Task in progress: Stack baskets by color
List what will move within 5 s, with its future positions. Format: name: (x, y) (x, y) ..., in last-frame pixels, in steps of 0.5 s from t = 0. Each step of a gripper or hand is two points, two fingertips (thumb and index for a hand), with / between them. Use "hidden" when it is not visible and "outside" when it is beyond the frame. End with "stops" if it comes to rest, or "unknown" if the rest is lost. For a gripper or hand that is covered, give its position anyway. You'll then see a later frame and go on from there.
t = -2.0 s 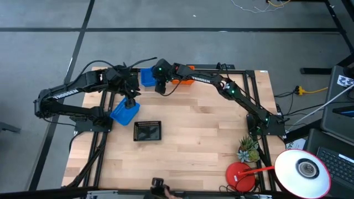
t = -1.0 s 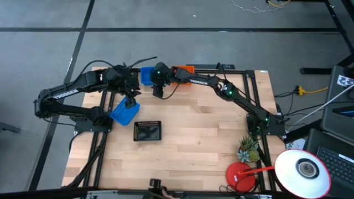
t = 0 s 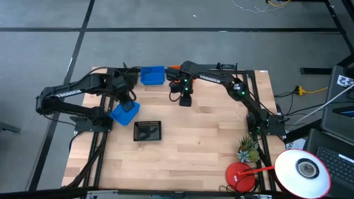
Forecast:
blue plastic basket: (125, 112) (138, 106) (151, 100) (162, 97) (170, 96) stops
black plastic basket: (147, 131) (147, 131) (147, 131) (147, 131) (147, 131) (147, 131) (147, 130) (141, 89) (136, 66) (130, 68) (123, 70)
hand on the left: outside outside outside outside outside outside outside outside outside (99, 175)/(94, 168) (85, 169)/(75, 163)
robot's left gripper: (128, 96)/(130, 99) (124, 104)/(126, 107) (148, 100)/(150, 102) (176, 100)/(177, 103) (149, 111)/(149, 115) (152, 120)/(152, 123) (149, 123)/(149, 123) (141, 78)/(141, 78) (136, 57)/(136, 57) (130, 61)/(130, 61) (125, 64)/(125, 64)
robot's right gripper: (186, 104)/(187, 100) (208, 103)/(210, 98) (228, 108)/(231, 103) (228, 105)/(231, 100) (209, 100)/(211, 96) stops

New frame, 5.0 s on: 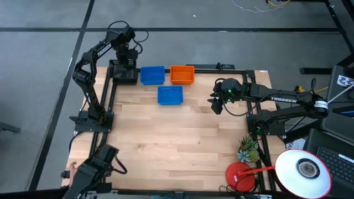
black plastic basket: (123, 70) (125, 72) (126, 75) stops
hand on the left: (85, 169)/(75, 163) (88, 164)/(81, 160) (88, 163)/(81, 158) (96, 166)/(90, 159) outside outside outside outside outside outside outside
robot's left gripper: (125, 64)/(125, 64) (128, 68)/(128, 68) (126, 67)/(126, 68) (125, 63)/(125, 66) (139, 67)/(140, 69) (139, 90)/(140, 92) (140, 109)/(140, 110) (145, 113)/(144, 115) (144, 120)/(144, 123) (144, 123)/(143, 126) (143, 123)/(143, 126)
robot's right gripper: (208, 100)/(210, 96) (208, 100)/(210, 96) (208, 101)/(210, 96) (207, 100)/(210, 95) (195, 96)/(198, 92) (188, 91)/(190, 86) (187, 93)/(189, 88) (178, 98)/(179, 93) (174, 101)/(174, 96) (174, 104)/(174, 99) (177, 106)/(178, 103)

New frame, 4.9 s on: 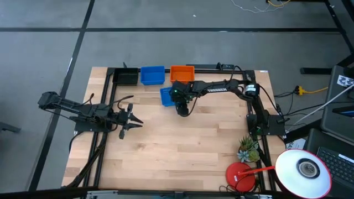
blue plastic basket: (173, 96) (166, 99) (151, 53) (152, 59) (153, 65) (154, 68) (153, 75) stops
hand on the right: outside outside (168, 198)/(173, 195) (166, 195)/(170, 191) (165, 193)/(168, 187) (164, 192)/(168, 186) (165, 190)/(169, 183) (163, 192)/(165, 185) (162, 194)/(164, 188) (162, 194)/(165, 188) outside
robot's right gripper: (178, 106)/(178, 102) (172, 108)/(172, 108) (151, 65)/(151, 65) (145, 57)/(145, 57) (154, 74)/(154, 74) (155, 76)/(155, 76) (155, 78)/(155, 74) (153, 78)/(153, 74) (152, 73)/(152, 69) (155, 74)/(155, 71) (164, 71)/(165, 67)

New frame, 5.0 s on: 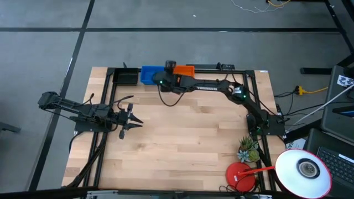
robot's right gripper: (164, 71)/(165, 67) (191, 89)/(193, 85) (207, 103)/(209, 99) (213, 115)/(214, 112) (218, 115)/(218, 111) (222, 118)/(222, 114) stops

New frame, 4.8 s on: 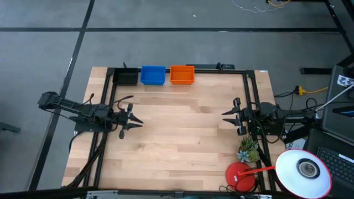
robot's left gripper: (143, 123)/(143, 126) (143, 123)/(143, 126) (143, 123)/(143, 126) (143, 123)/(143, 126) (143, 123)/(143, 126) (143, 123)/(143, 126) (144, 118)/(143, 121) (142, 116)/(141, 119) stops

